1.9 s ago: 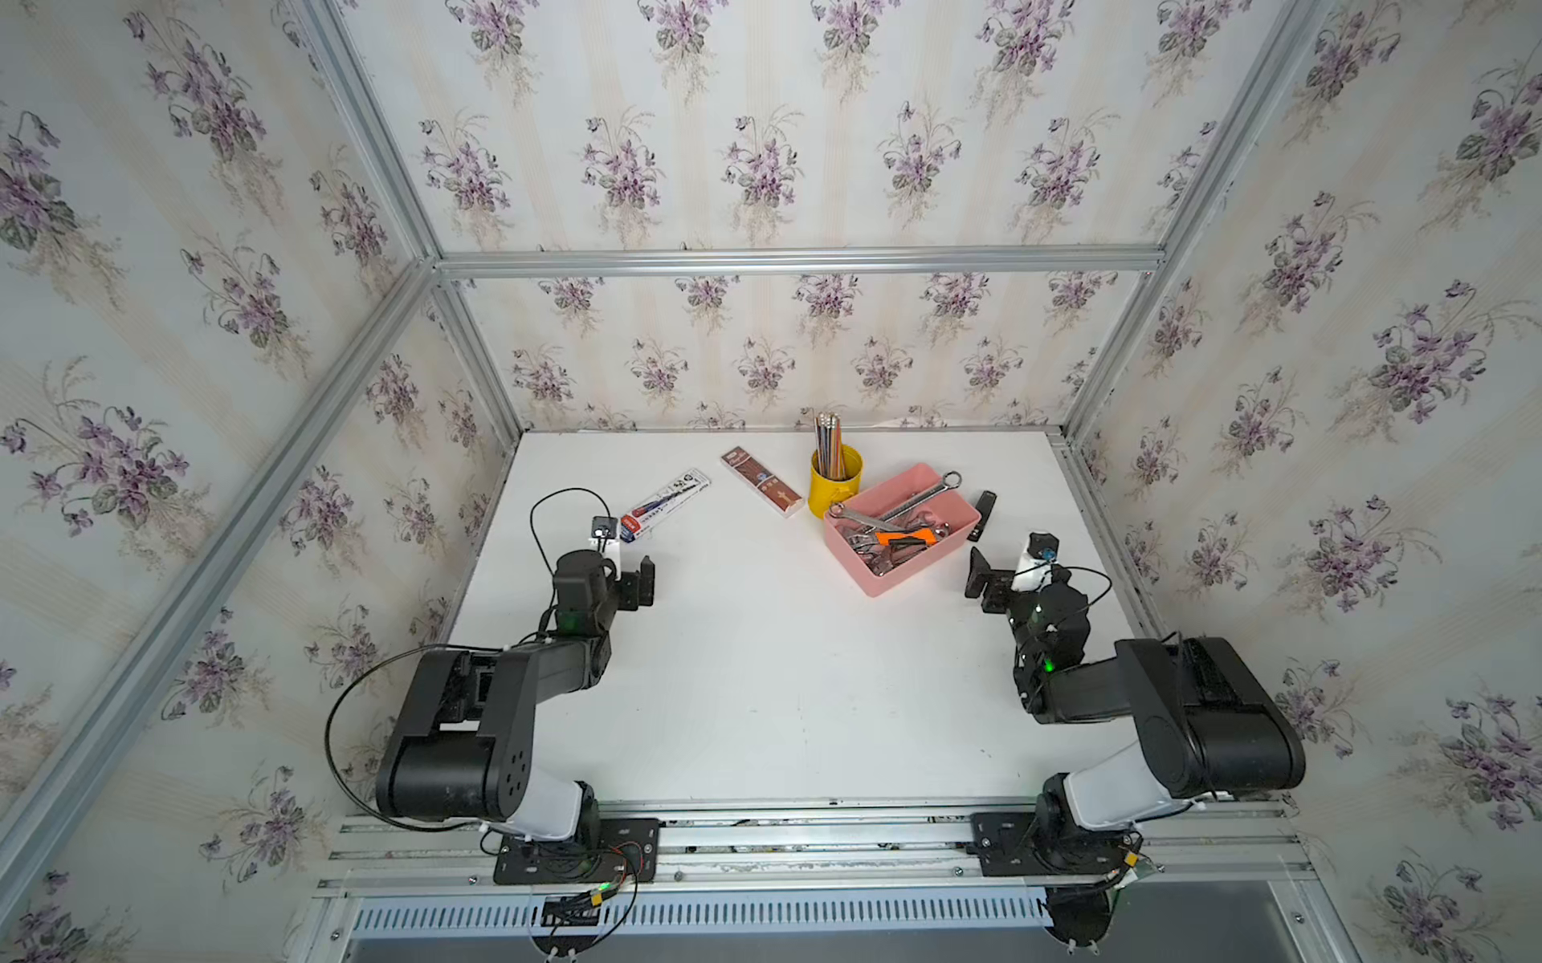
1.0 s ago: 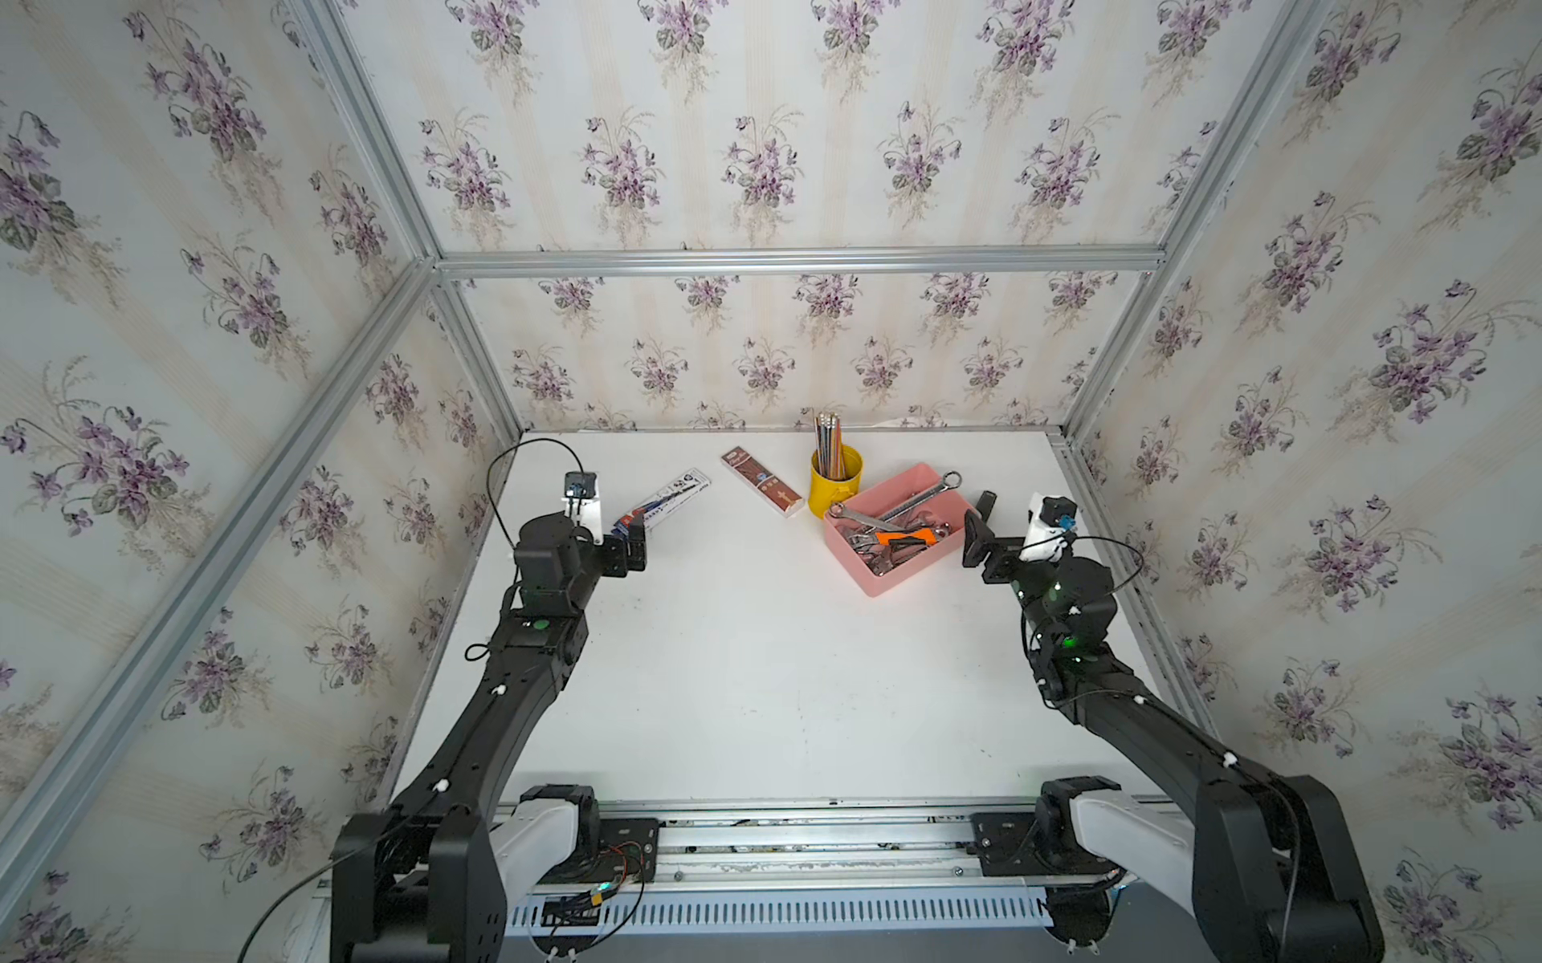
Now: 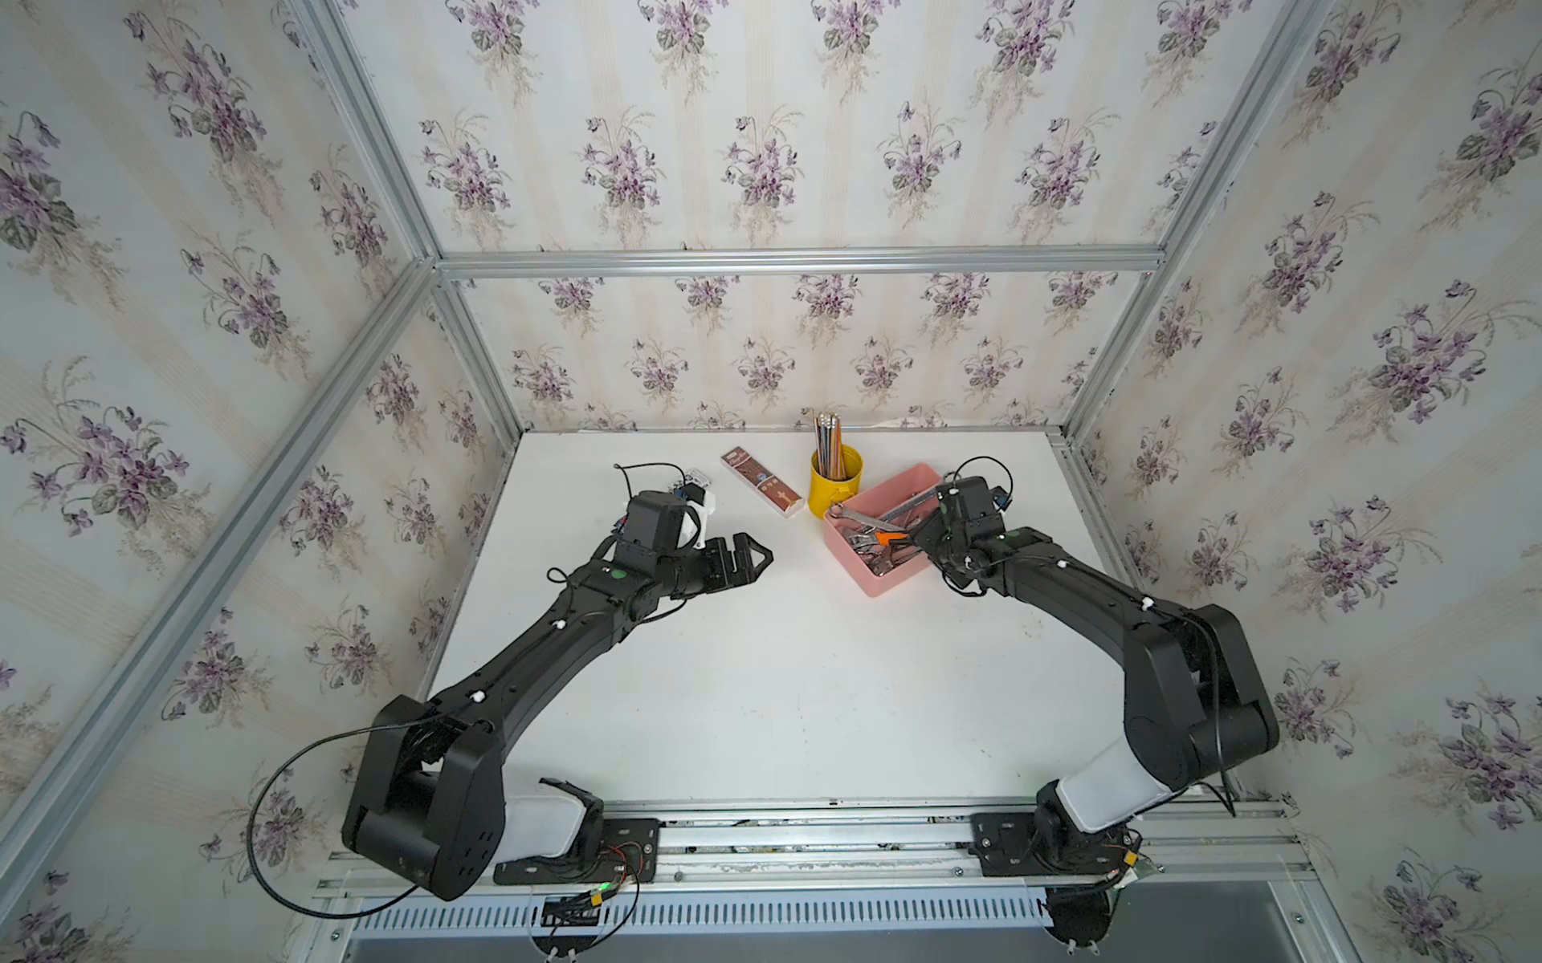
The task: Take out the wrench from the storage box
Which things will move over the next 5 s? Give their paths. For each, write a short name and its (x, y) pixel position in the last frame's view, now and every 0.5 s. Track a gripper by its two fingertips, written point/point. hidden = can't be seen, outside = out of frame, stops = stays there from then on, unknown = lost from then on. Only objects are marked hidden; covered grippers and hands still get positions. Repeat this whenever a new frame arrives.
pink storage box: (899, 530) (899, 530) (893, 535) (876, 565) (844, 605) (819, 619) stops
orange-handled adjustable wrench: (896, 539) (896, 539) (893, 546) (875, 581) (841, 625) (814, 641) stops
long silver combination wrench: (903, 506) (903, 506) (898, 514) (877, 547) (839, 582) (804, 597) stops
medium silver combination wrench: (879, 522) (879, 522) (878, 531) (866, 564) (834, 611) (804, 629) stops
large silver adjustable wrench: (894, 534) (894, 534) (891, 541) (876, 575) (847, 617) (821, 628) stops
robot's left gripper: (724, 569)/(770, 556) (730, 573)/(777, 563) (736, 574)/(783, 566) (736, 579)/(783, 571) (727, 589)/(775, 581) (705, 610)/(756, 604) (695, 608)/(748, 603) stops
robot's right gripper: (919, 530)/(948, 559) (919, 549)/(930, 561) (922, 553)/(927, 558) (924, 586)/(929, 590) (887, 621)/(892, 623) (859, 622)/(864, 623) (845, 621)/(857, 622) (847, 602)/(870, 604) (825, 592)/(852, 602) (810, 591)/(843, 604) (816, 611)/(847, 624)

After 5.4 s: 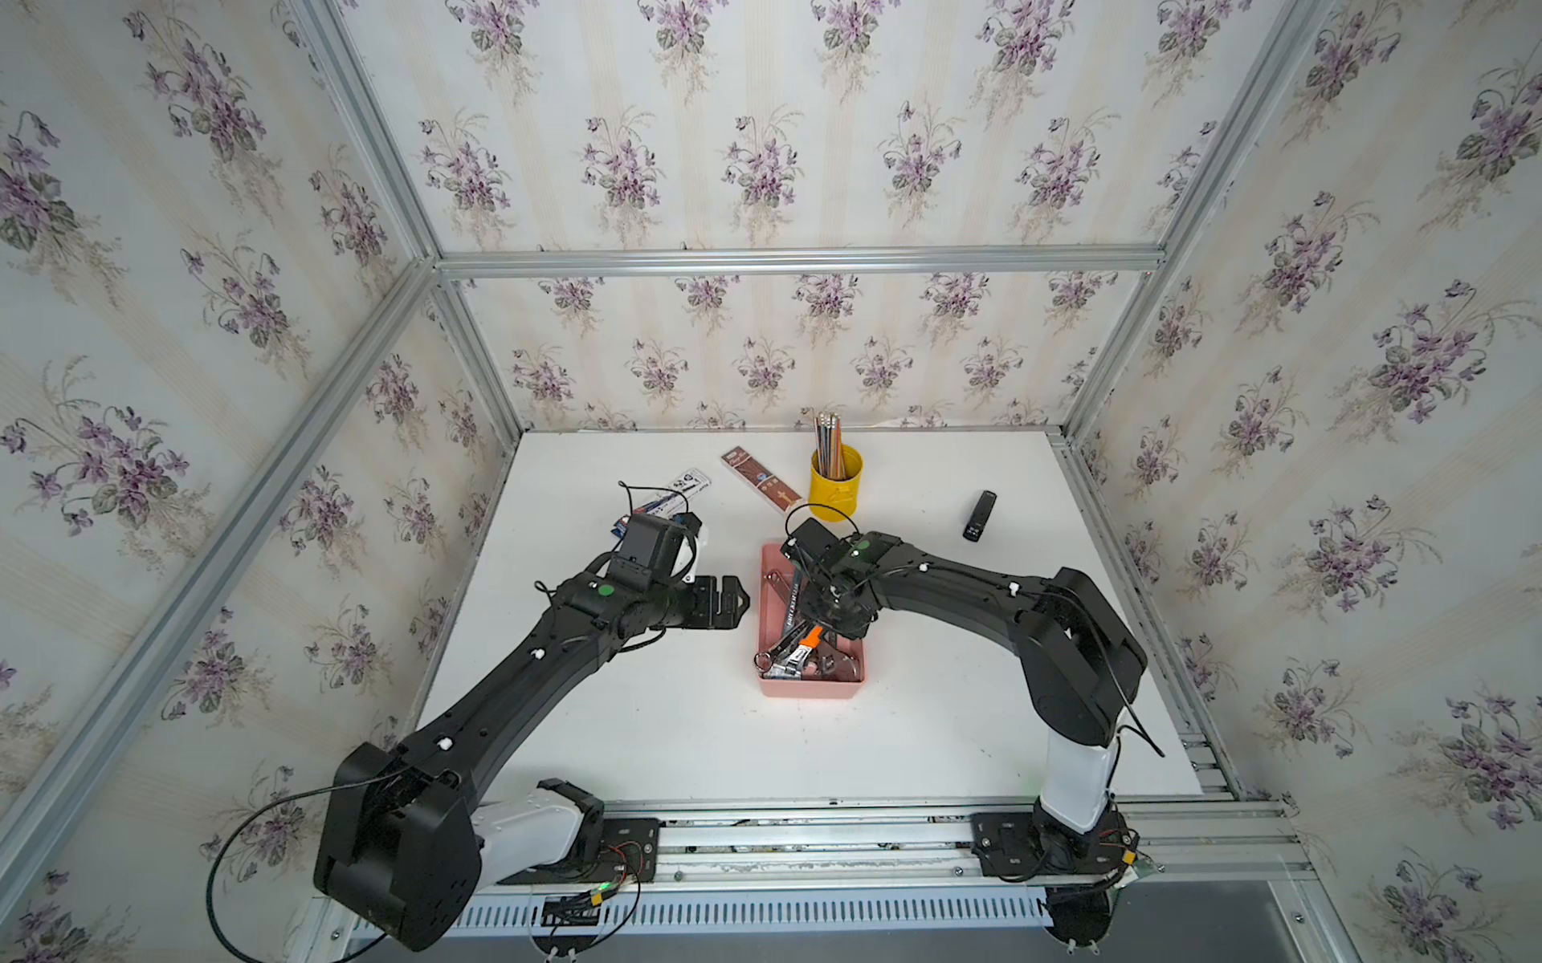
orange-handled adjustable wrench: (807, 643) (807, 638) (813, 622) (842, 595) (897, 608) stops
robot's right gripper: (814, 613)/(839, 624) (814, 604)/(832, 612) (821, 585)/(839, 592) (840, 552)/(860, 558) (906, 562)/(926, 563) (898, 588)/(915, 588) (891, 594)/(907, 593) (891, 588)/(914, 589) (879, 545)/(907, 548) (795, 571)/(822, 576) (784, 588)/(805, 592)

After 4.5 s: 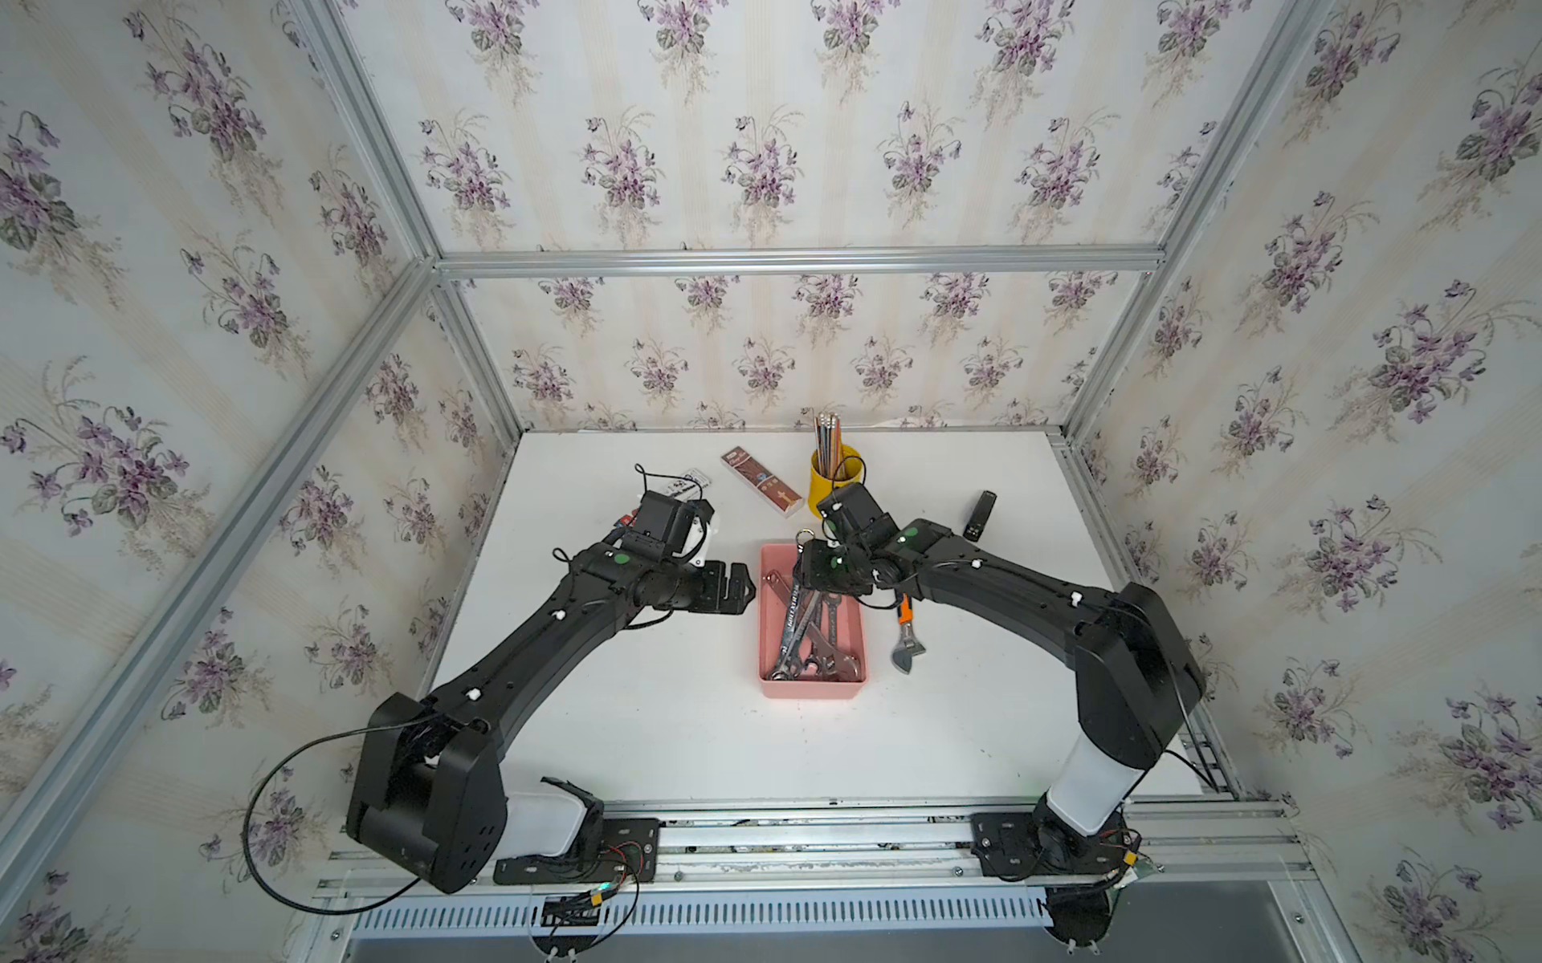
long silver combination wrench: (795, 599) (795, 599) (796, 598) (800, 586) (817, 556) (920, 561) (942, 590) (951, 606) stops
robot's right gripper: (795, 571)/(822, 576) (784, 588)/(805, 592) (782, 595)/(790, 596) (791, 581)/(796, 582) (807, 544)/(811, 544) (913, 549)/(917, 550) (960, 590)/(965, 591) (940, 587)/(945, 588) (934, 590)/(938, 590) (929, 582)/(944, 585) (931, 561)/(954, 565)

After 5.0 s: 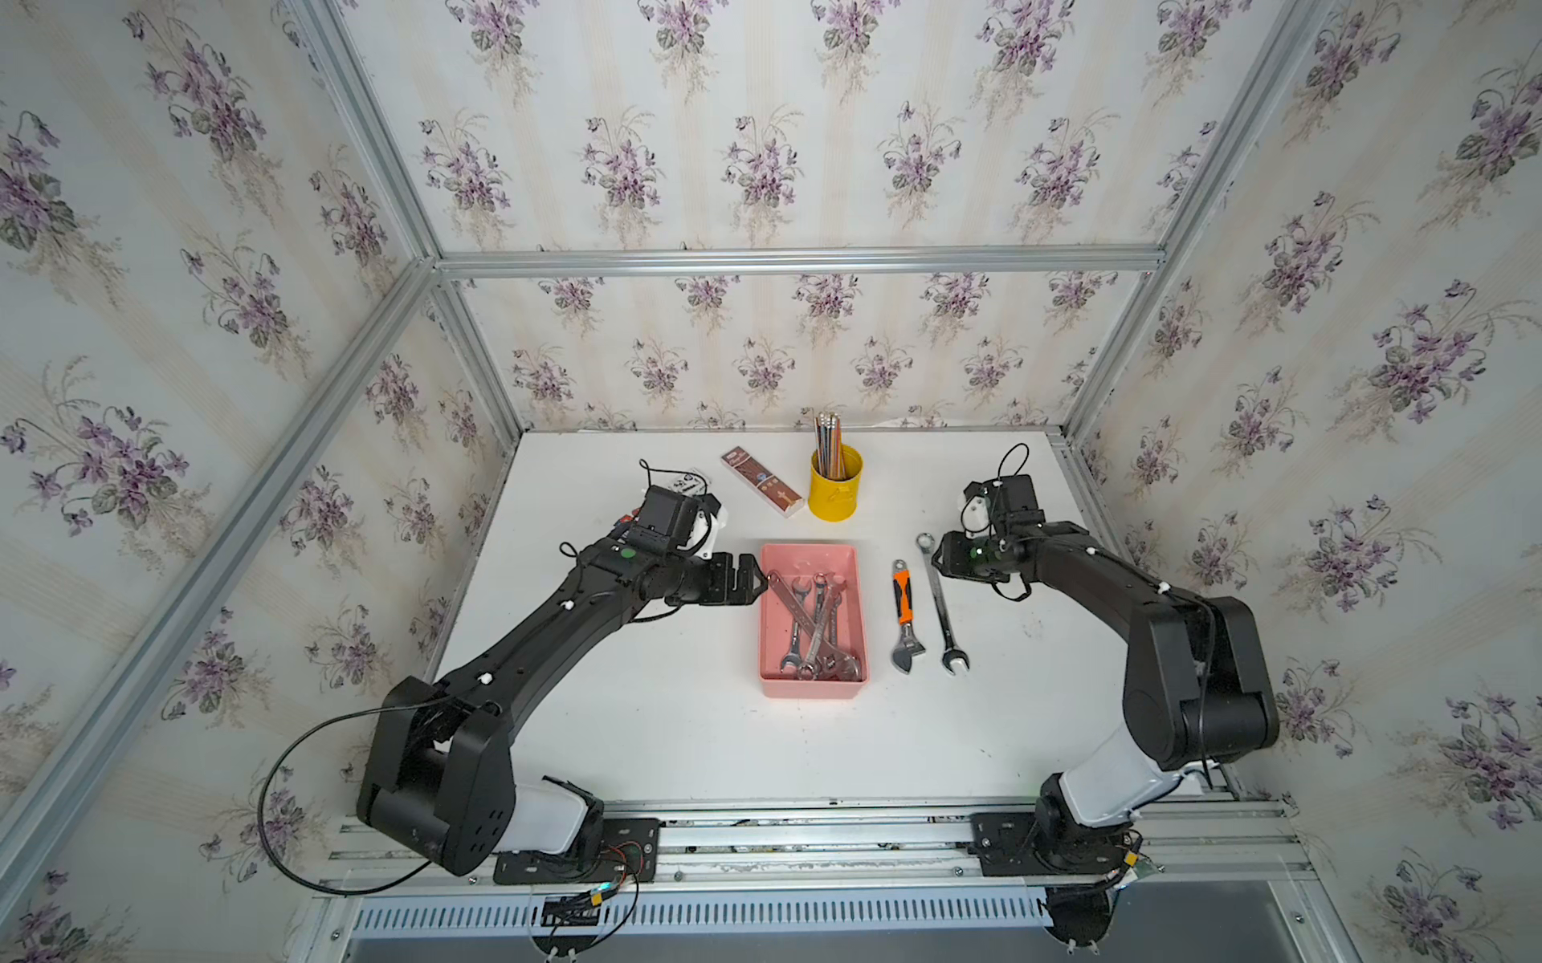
medium silver combination wrench: (819, 621) (819, 621) (819, 621) (816, 620) (811, 617) (812, 611) (839, 597) (917, 599) (979, 613) stops
robot's right gripper: (931, 561)/(954, 565) (849, 571)/(882, 579) (809, 595)/(840, 607) (810, 606)/(830, 616) (813, 608)/(823, 613) (810, 592)/(821, 597) (827, 572)/(839, 575) (910, 577)/(922, 577) (966, 593)/(977, 591) stops

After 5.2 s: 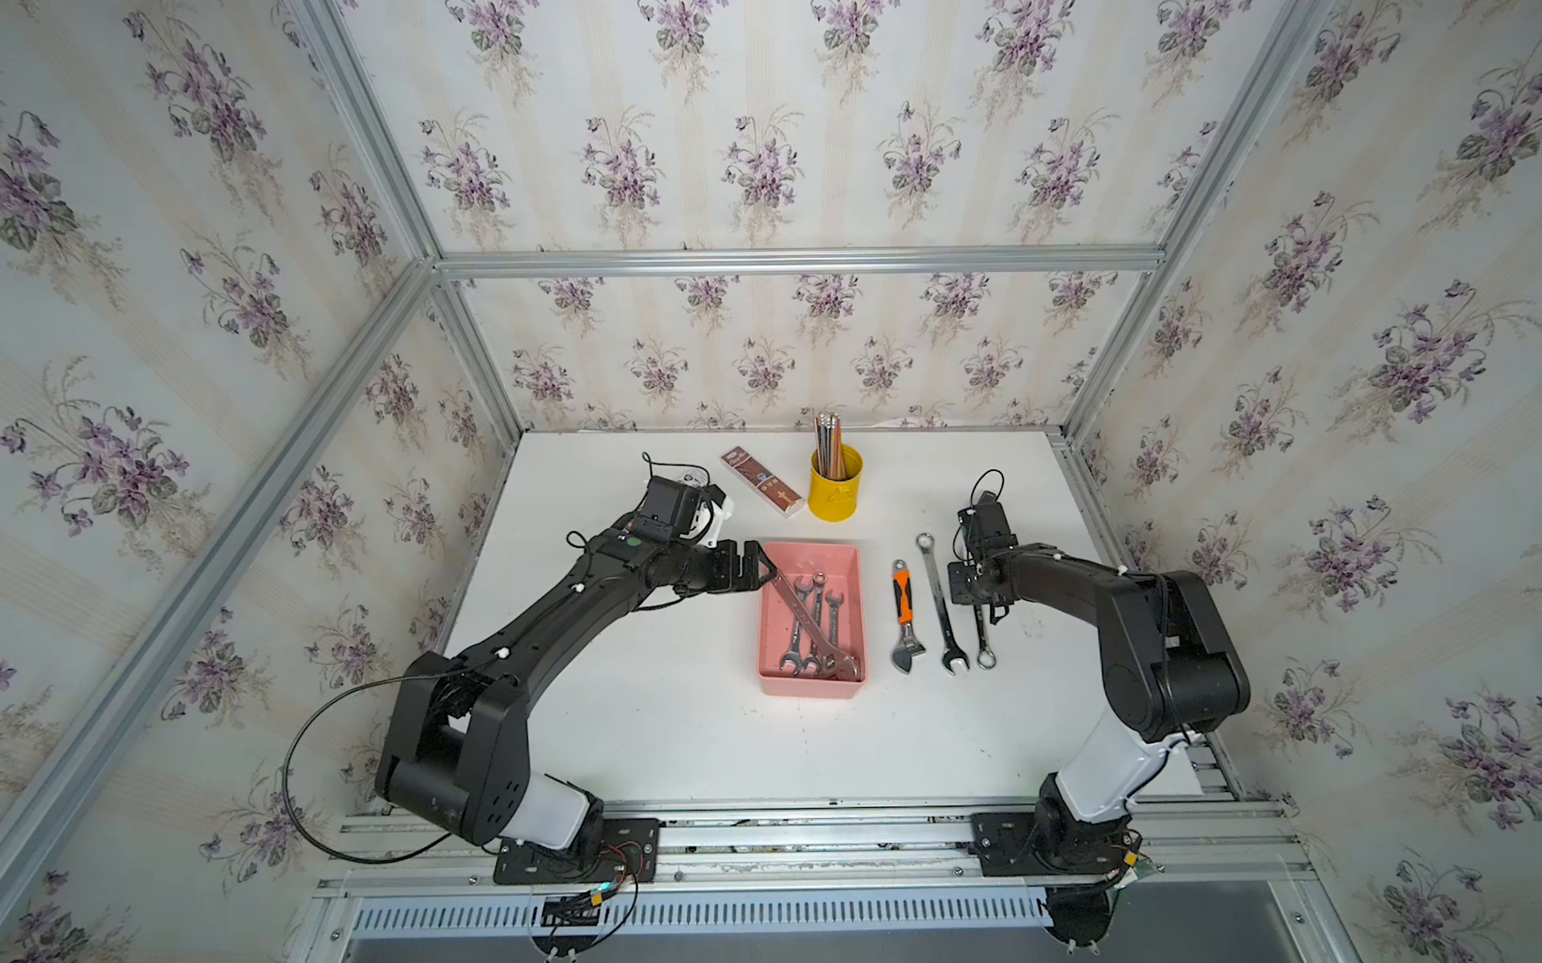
large silver adjustable wrench: (814, 628) (814, 628) (814, 628) (814, 628) (811, 628) (811, 624) (816, 599) (884, 575) (972, 598) (1018, 612) (1011, 614)
robot's left gripper: (727, 578)/(775, 572) (727, 574)/(776, 568) (727, 572)/(775, 567) (719, 583)/(768, 577) (714, 584)/(763, 579) (714, 585)/(763, 579) (717, 579)/(765, 573) (727, 566)/(774, 558) (754, 553)/(798, 546) stops
robot's right gripper: (967, 587)/(981, 586) (952, 557)/(978, 556) (832, 563)/(860, 559) (793, 600)/(821, 596) (793, 615)/(811, 611) (797, 615)/(802, 613) (797, 583)/(803, 581) (866, 550)/(872, 550) (977, 576)/(984, 576) (1010, 596)/(1016, 596) (1000, 598)/(1006, 598)

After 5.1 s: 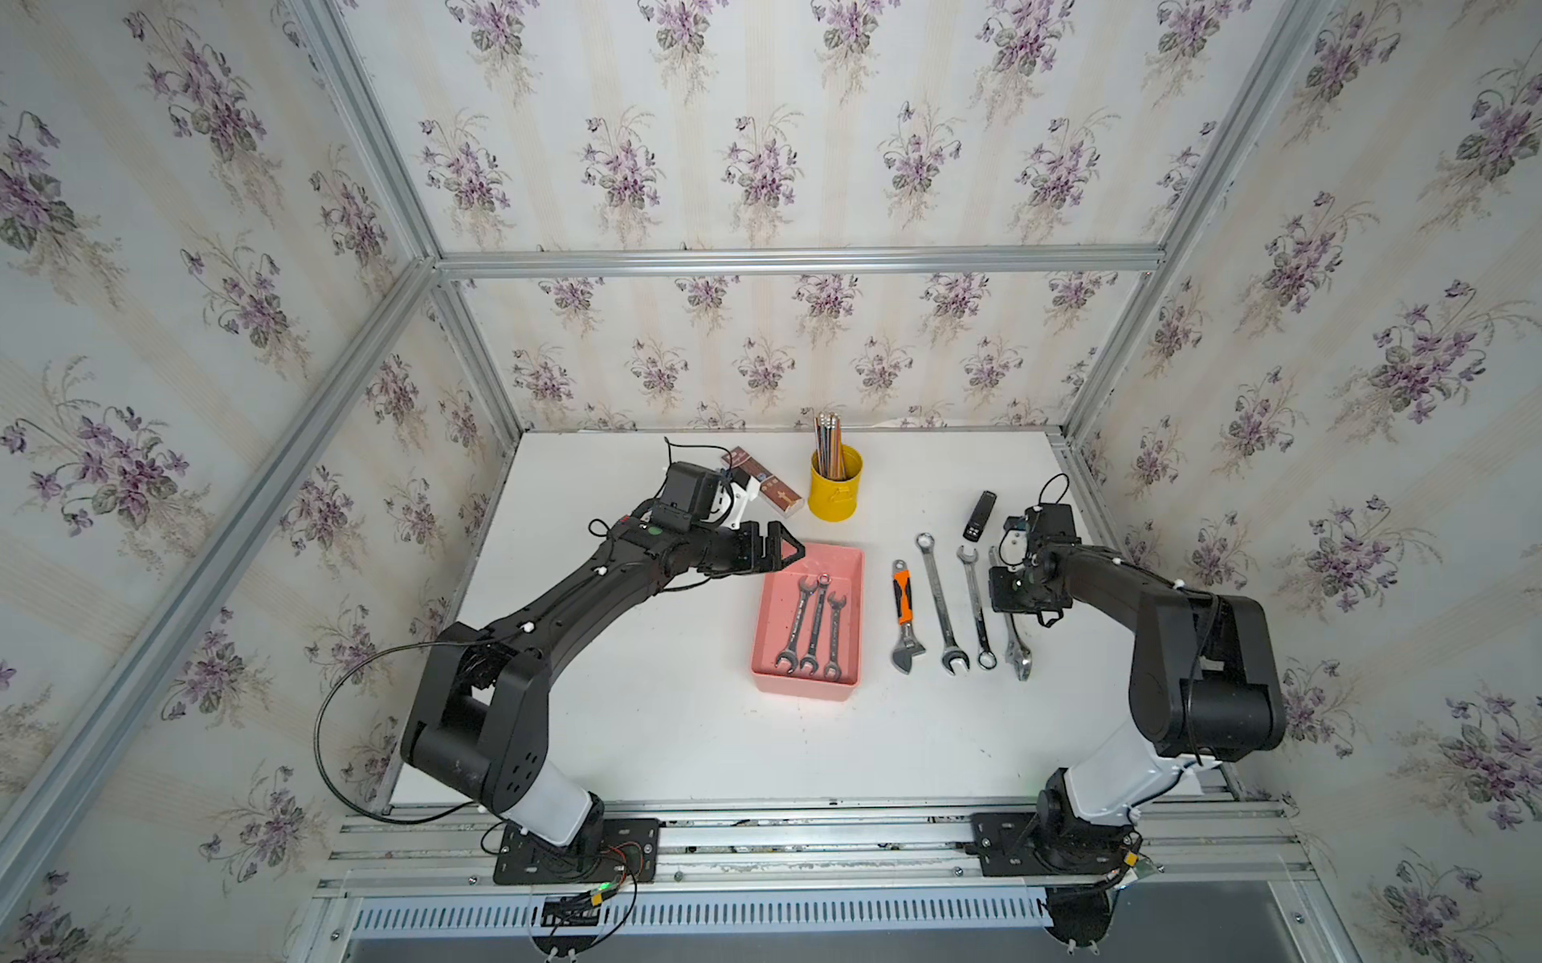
robot's left gripper: (759, 559)/(803, 552) (758, 562)/(803, 556) (759, 560)/(804, 553) (759, 561)/(803, 554) (759, 563)/(803, 556) (760, 560)/(805, 553) (763, 555)/(807, 548) (770, 552)/(819, 553) (784, 577)/(834, 592) (787, 596)/(819, 610) (781, 612)/(802, 623)
robot's right gripper: (999, 599)/(1004, 599) (997, 597)/(1008, 598) (1002, 595)/(1015, 596) (1006, 595)/(1015, 596) (1003, 597)/(1015, 599) (1003, 592)/(1017, 595) (1008, 595)/(1025, 598) (992, 561)/(1024, 564) (910, 568)/(958, 570) (891, 583)/(940, 587) (894, 581)/(944, 585)

